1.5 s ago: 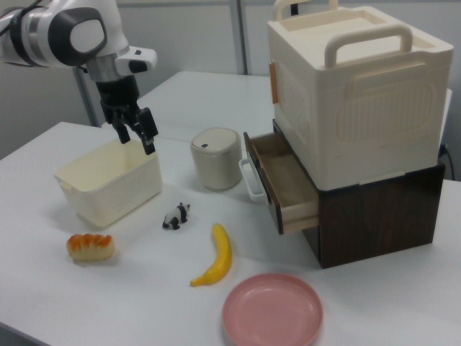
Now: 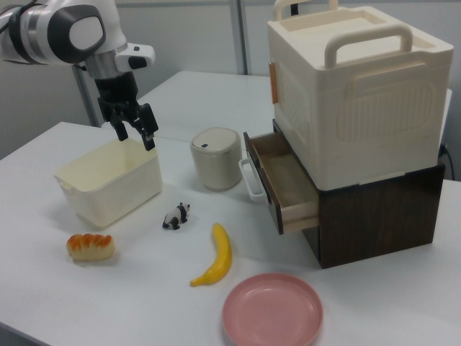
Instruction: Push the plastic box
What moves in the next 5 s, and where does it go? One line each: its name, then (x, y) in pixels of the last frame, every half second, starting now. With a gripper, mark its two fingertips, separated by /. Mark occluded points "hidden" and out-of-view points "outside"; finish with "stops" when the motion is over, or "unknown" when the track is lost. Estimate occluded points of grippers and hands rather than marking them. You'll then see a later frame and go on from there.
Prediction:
gripper: (151, 149)/(126, 140) (155, 150)/(123, 147) (162, 155)/(123, 162) (166, 165)/(127, 176) (171, 177)/(136, 190) (166, 181)/(135, 195) (161, 182)/(132, 198) (155, 177)/(127, 194) (148, 175)/(121, 193) (140, 167)/(115, 187) (139, 162)/(114, 181)

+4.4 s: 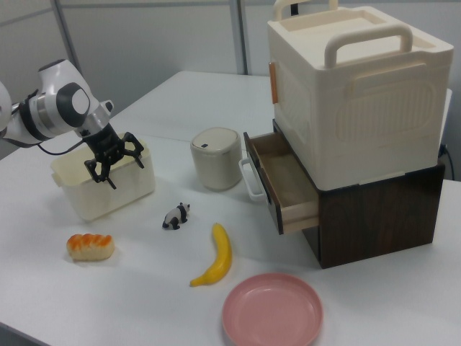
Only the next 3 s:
gripper: (141, 169)/(116, 188) (139, 164)/(114, 184) (146, 153)/(116, 171) (138, 146)/(102, 160) (136, 157)/(107, 154) (148, 155)/(123, 149) (150, 147)/(125, 138)

